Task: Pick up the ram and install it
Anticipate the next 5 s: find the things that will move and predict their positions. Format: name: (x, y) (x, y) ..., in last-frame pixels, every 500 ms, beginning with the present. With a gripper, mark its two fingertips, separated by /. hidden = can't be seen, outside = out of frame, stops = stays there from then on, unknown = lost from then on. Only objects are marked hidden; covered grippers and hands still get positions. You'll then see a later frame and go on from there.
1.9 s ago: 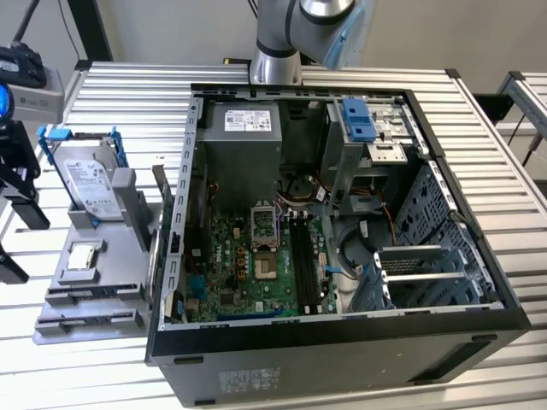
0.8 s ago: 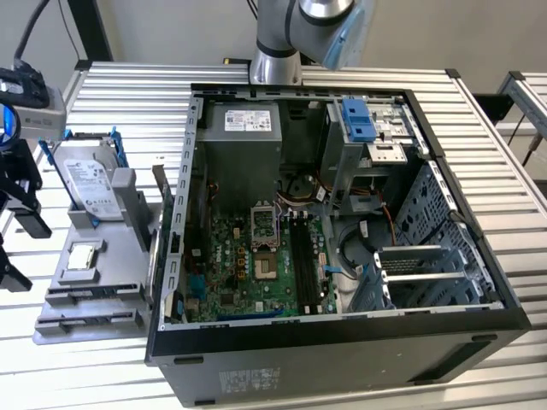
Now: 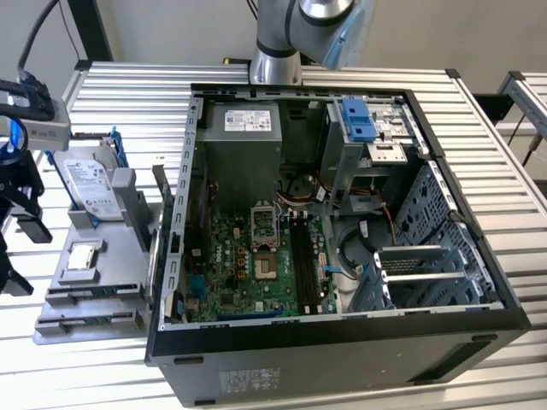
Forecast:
black two-finger gripper: (44, 241)/(26, 294) (47, 245)/(29, 297) (50, 249)/(32, 300) (53, 253)/(36, 304) (56, 257)/(40, 307) (59, 261)/(43, 310) (62, 265)/(47, 313) (66, 269)/(52, 317) (70, 272)/(56, 320) (74, 275)/(60, 322) (76, 278)/(63, 324)

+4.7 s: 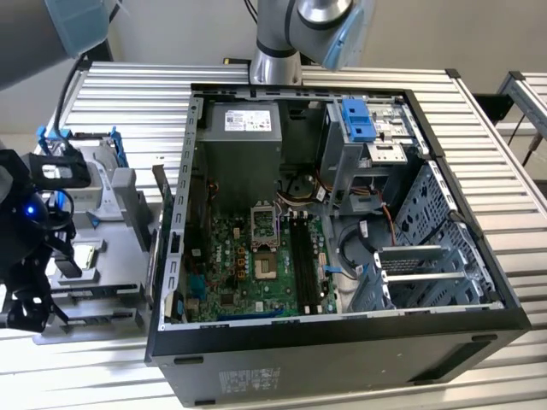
black two-finger gripper: (75, 276)/(62, 323) (77, 279)/(64, 325) (79, 283)/(67, 328) (83, 287)/(70, 332) (84, 291)/(73, 335) (85, 293)/(75, 338) (84, 295)/(75, 340) (84, 297)/(74, 342) (84, 299)/(74, 344) (84, 302)/(73, 346) (83, 305)/(73, 348)

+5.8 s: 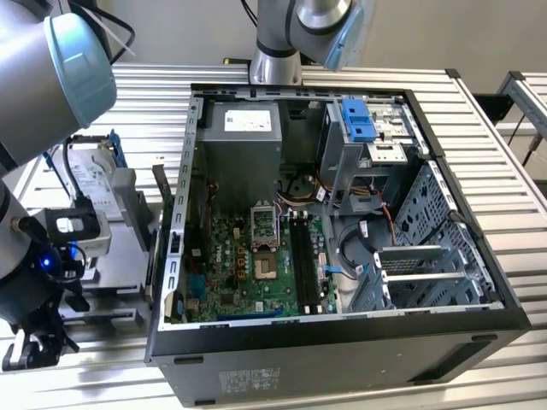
RAM stick: (86, 322) (86, 323) (85, 325) (86, 322) (86, 320) (86, 320) (86, 320) (85, 319) (82, 316) (78, 310) (71, 302)
black two-finger gripper: (83, 310)/(73, 351) (82, 317)/(76, 340) (80, 324)/(79, 330) (81, 321)/(79, 327) (81, 318)/(79, 324) (81, 318)/(79, 324) (81, 318)/(79, 324) (80, 316)/(78, 323) (76, 313)/(75, 320) (71, 308)/(70, 315) (64, 300)/(62, 307)

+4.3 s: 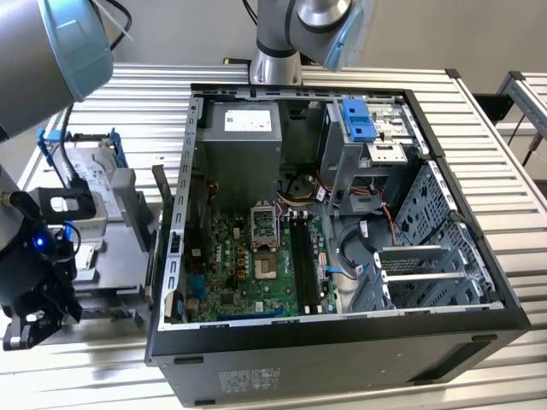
RAM stick: (80, 313) (74, 305) (67, 296) (60, 288) (54, 279) (48, 270) (42, 261) (33, 249) (23, 236) (13, 222) (3, 209)
black two-finger gripper: (74, 311)/(73, 318) (67, 303)/(65, 310) (60, 295)/(57, 302) (52, 287)/(50, 294) (44, 278)/(41, 286) (36, 270)/(32, 277) (27, 261)/(23, 269) outside outside outside outside

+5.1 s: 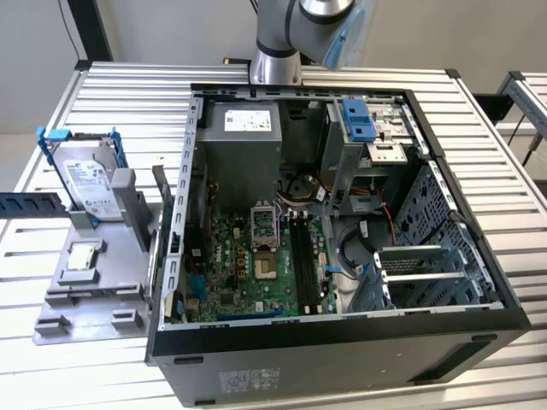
RAM stick: (1, 206) (7, 205) (13, 204) (21, 203) (39, 202) (57, 202) (74, 201) (93, 200) (112, 199) (131, 198) (150, 197)
black two-finger gripper: outside outside outside (5, 205)/(4, 213) (23, 204)/(21, 212) (41, 203)/(39, 212) (60, 202)/(56, 211) (79, 202)/(76, 210) (99, 201)/(96, 210) (118, 201)/(116, 209) (138, 200)/(135, 209)

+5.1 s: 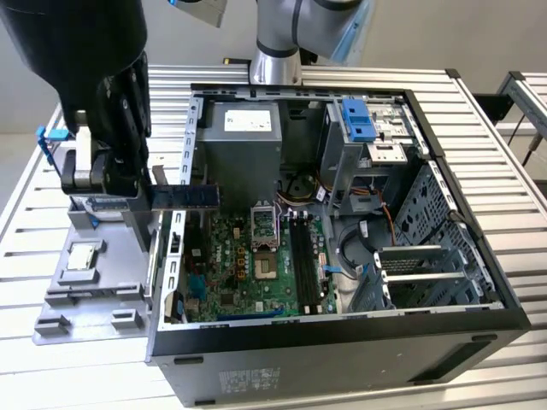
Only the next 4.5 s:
RAM stick: (154, 197) (174, 197) (193, 196) (211, 195) (229, 194) (247, 194) (265, 193) (285, 192) (305, 190) (320, 190)
black two-finger gripper: (142, 200)/(139, 208) (161, 199)/(159, 208) (180, 199)/(179, 207) (198, 198)/(197, 206) (216, 197)/(216, 206) (234, 195)/(234, 205) (253, 194)/(253, 204) (273, 194)/(273, 203) (293, 193)/(293, 202) (309, 192)/(309, 202)

